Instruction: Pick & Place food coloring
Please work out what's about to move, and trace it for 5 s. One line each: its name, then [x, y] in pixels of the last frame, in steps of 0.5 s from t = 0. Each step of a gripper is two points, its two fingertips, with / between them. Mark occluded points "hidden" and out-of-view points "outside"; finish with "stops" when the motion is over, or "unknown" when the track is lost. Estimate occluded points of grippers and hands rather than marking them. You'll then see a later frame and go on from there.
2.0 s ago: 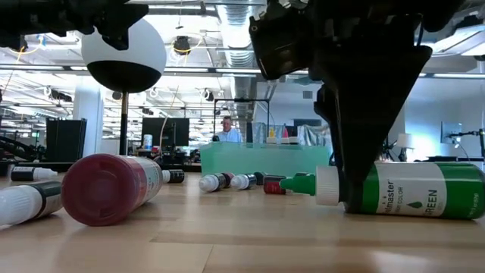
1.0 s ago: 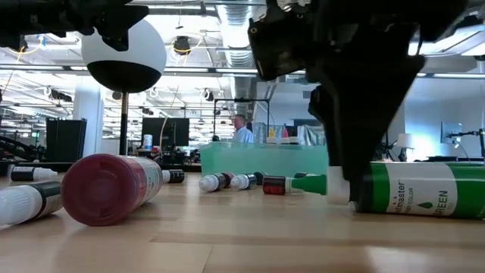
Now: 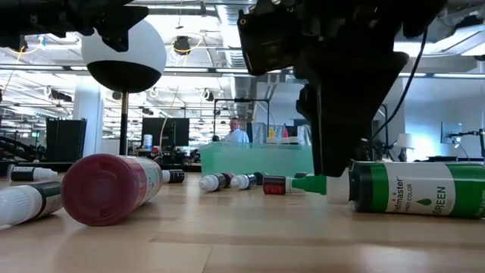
large green food coloring bottle: [404, 189] [404, 189] [447, 187] [456, 189] [457, 190] stops
robot's right gripper: [331, 174]/[322, 178] [335, 177]/[329, 178] [377, 182]/[365, 182] [391, 182]/[375, 183] [403, 182]/[381, 184] [399, 182]/[380, 184] [393, 181]/[376, 183] [398, 182]/[380, 184] [394, 182]/[375, 184] [394, 193]/[377, 192] [413, 209]/[395, 206]

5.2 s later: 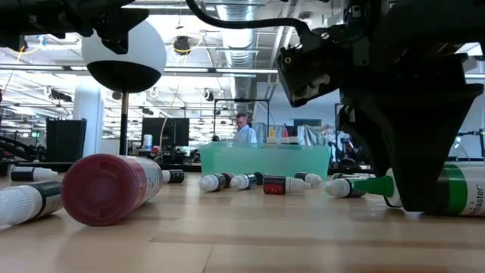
large green food coloring bottle: [462, 189] [468, 188] [465, 186] [440, 167] [391, 122] [364, 38] [383, 4] [415, 9] [413, 55] [408, 62] [359, 62]
robot's left gripper: [148, 12]/outside [148, 12]/outside [148, 12]/outside [148, 12]/outside [148, 13]/outside [149, 21]/[137, 7] [148, 32]/[136, 17] stops
robot's right gripper: [415, 209]/[398, 206] [421, 209]/[405, 206] [421, 208]/[405, 205] [390, 181]/[375, 182] [345, 132]/[333, 137] [322, 30]/[314, 41] outside outside [396, 34]/[397, 38] [391, 39]/[392, 45] [344, 38]/[345, 42]

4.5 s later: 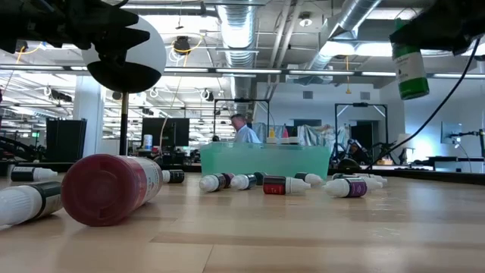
large green food coloring bottle: [408, 62] [359, 62] [322, 69] [298, 94] [278, 127] [278, 138] [276, 147] [276, 148] [277, 149] [280, 150] [281, 151]
robot's right gripper: [391, 39]/[392, 45] [344, 38]/[345, 42] [299, 51]/[301, 54] [301, 75]/[304, 79] [272, 105]/[276, 107] [273, 119]/[280, 120] [266, 127]/[273, 127] [268, 126]/[276, 126] [270, 126]/[278, 127] [270, 126]/[278, 126] [271, 87]/[279, 87]

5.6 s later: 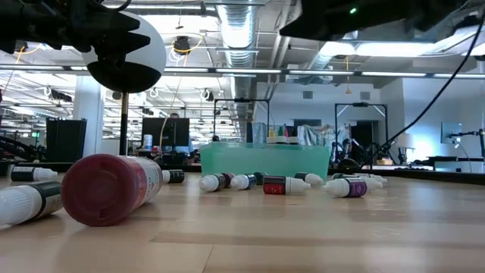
large red food coloring bottle: [113, 188] [113, 188] [113, 188] [125, 188] [185, 188] [209, 188] [227, 189] [234, 189] [298, 186] [341, 184] [349, 183]
robot's left gripper: [149, 39]/[139, 25] [137, 59]/[117, 40] [78, 92]/[28, 59] [80, 175]/[12, 151] [171, 176]/[147, 165] [172, 163]/[139, 145] [209, 137]/[182, 121] [187, 158]/[154, 142] [274, 178]/[262, 177] [253, 148]/[239, 143] [211, 127]/[200, 128]
robot's right gripper: [280, 33]/[286, 34] [304, 26]/[303, 30] [335, 54]/[327, 60] [339, 69]/[329, 75] [344, 65]/[333, 74] [366, 63]/[352, 78] [373, 58]/[358, 75] [375, 50]/[359, 69] [391, 40]/[371, 62] [355, 65]/[348, 82] [329, 117]/[329, 124]

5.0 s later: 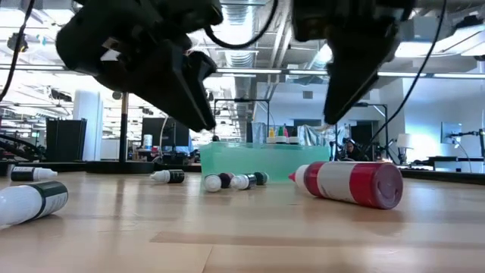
large red food coloring bottle: [349, 183] [343, 183] [344, 184] [348, 183] [351, 182] [353, 182] [353, 181] [359, 181] [357, 181] [365, 181] [372, 180]
robot's left gripper: [211, 127]/[200, 128] [165, 109]/[158, 114] [128, 80]/[121, 86] [127, 67]/[120, 72] stops
robot's right gripper: [329, 117]/[329, 124] [316, 125]/[319, 138] [316, 160]/[321, 166] [329, 165]/[329, 169] [358, 170]/[348, 170] [367, 172]/[345, 168] [339, 185]/[326, 183] [376, 192]/[353, 190] [331, 180]/[316, 181] [327, 181]/[313, 182] [333, 183]/[324, 184]

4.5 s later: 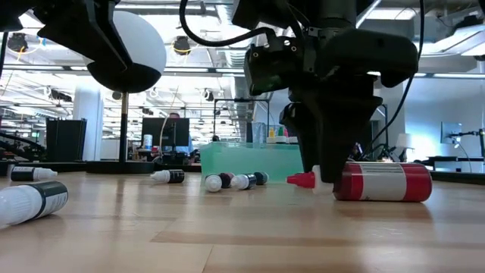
large red food coloring bottle: [365, 181] [372, 180] [384, 180] [384, 180] [383, 180] [383, 180] [383, 180] [379, 166] [359, 87] [373, 16] [398, 24]
robot's right gripper: [327, 181]/[313, 182] [333, 183]/[324, 184] [348, 185]/[336, 184] [348, 185]/[340, 185] [348, 185]/[339, 184] [348, 184]/[339, 184] [349, 184]/[339, 184] [348, 179]/[338, 179] [326, 70]/[318, 78] outside outside

